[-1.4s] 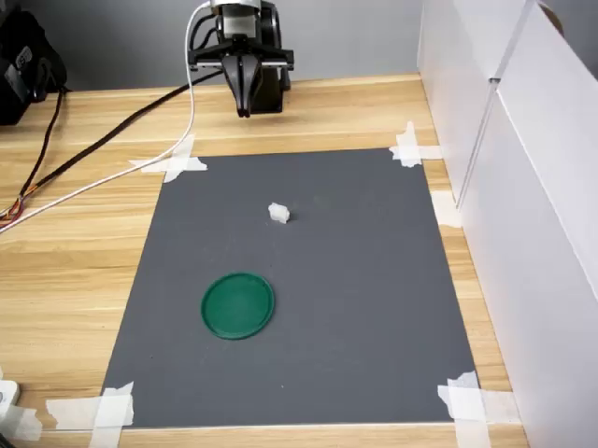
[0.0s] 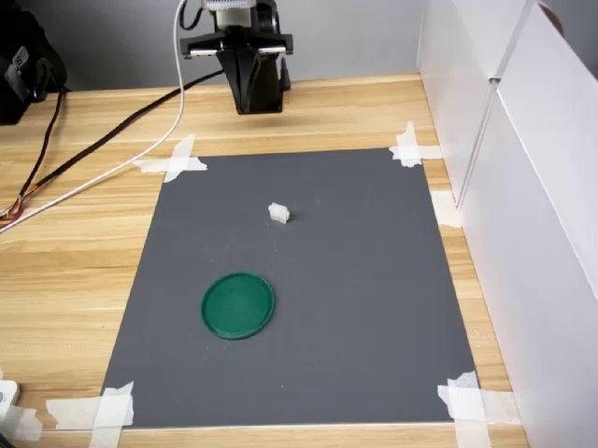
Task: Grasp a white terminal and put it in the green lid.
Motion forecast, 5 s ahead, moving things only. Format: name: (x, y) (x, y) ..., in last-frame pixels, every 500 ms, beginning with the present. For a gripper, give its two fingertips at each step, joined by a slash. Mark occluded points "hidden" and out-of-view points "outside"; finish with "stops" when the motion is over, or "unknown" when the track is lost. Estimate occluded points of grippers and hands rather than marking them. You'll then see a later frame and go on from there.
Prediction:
white terminal: (279, 213) (279, 213) (279, 213) (279, 213) (279, 213) (279, 213) (279, 213) (279, 214) (275, 204) (257, 208) hidden
gripper: (244, 112)/(244, 112) (241, 131)/(241, 131) (249, 163)/(249, 163) (272, 153)/(266, 159) (276, 155)/(241, 184) (280, 165)/(251, 200) (283, 189)/(257, 225) (277, 207)/(267, 221) (271, 203)/(266, 208) (253, 204)/(246, 210) (213, 256)/(205, 261)

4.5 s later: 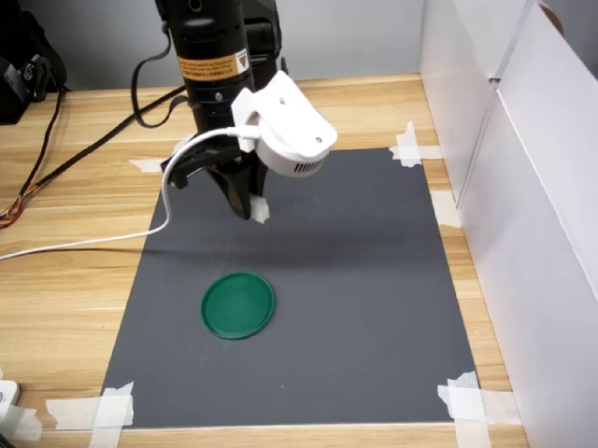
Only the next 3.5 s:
white terminal: (257, 208) hidden hidden hidden (236, 282) stops
gripper: (253, 204)/(246, 210) (213, 256)/(205, 261) (225, 272)/(217, 279) (238, 262)/(203, 292) (220, 259)/(203, 269) (190, 198)/(189, 198) (198, 96)/(197, 96) (226, 114)/(226, 114)

